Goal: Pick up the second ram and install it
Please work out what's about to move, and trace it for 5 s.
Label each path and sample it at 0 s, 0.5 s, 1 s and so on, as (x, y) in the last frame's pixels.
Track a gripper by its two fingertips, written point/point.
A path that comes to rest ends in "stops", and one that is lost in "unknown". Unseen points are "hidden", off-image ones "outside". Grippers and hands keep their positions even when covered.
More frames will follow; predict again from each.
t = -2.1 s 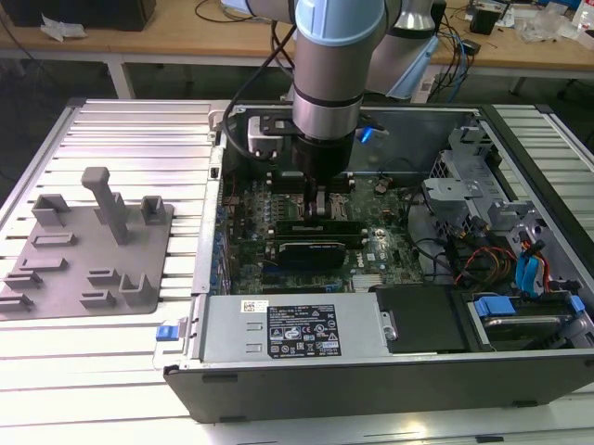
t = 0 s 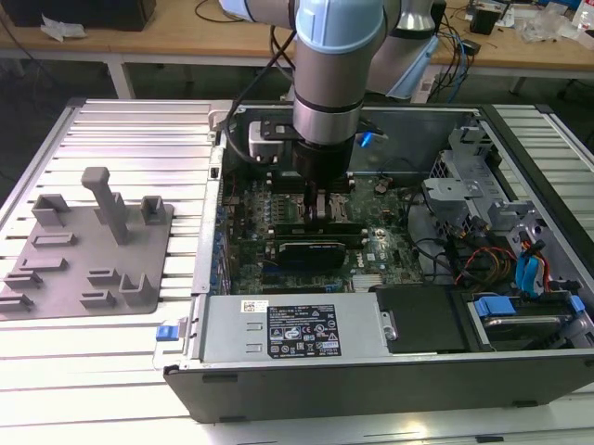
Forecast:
gripper: (305, 237)/(305, 244) (306, 228)/(307, 235) (317, 228)/(318, 235) (319, 232)/(319, 232) (319, 231)/(319, 231) (319, 230)/(319, 230) (319, 230)/(319, 230) (320, 229)/(320, 229) (337, 230)/(337, 230) (353, 230)/(353, 230) (352, 230)/(352, 230)

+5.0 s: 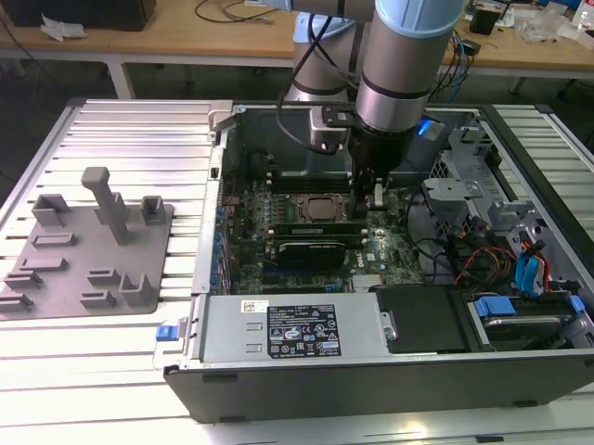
gripper: (352, 230)/(352, 230) (351, 234)/(351, 234) (351, 236)/(351, 236) (351, 236)/(351, 236) (350, 237)/(350, 237) (351, 236)/(351, 236) (353, 230)/(353, 230) (328, 230)/(328, 230) (303, 231)/(303, 231) (297, 233)/(297, 233) (297, 235)/(297, 235)

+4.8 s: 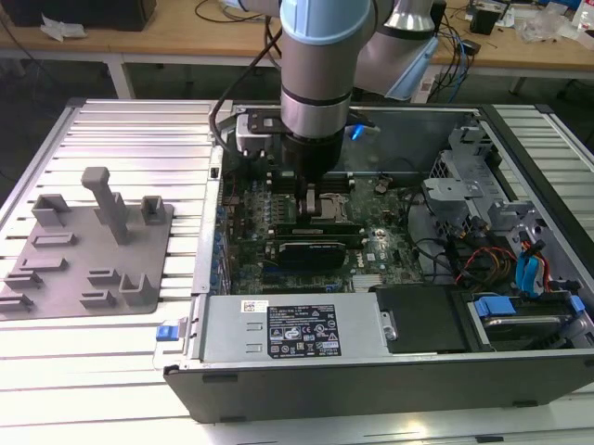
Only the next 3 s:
gripper: (297, 235)/(297, 235) (296, 236)/(296, 236) (296, 237)/(296, 237) (296, 237)/(296, 237) (297, 228)/(297, 228) (306, 228)/(306, 228) (321, 228)/(321, 228)

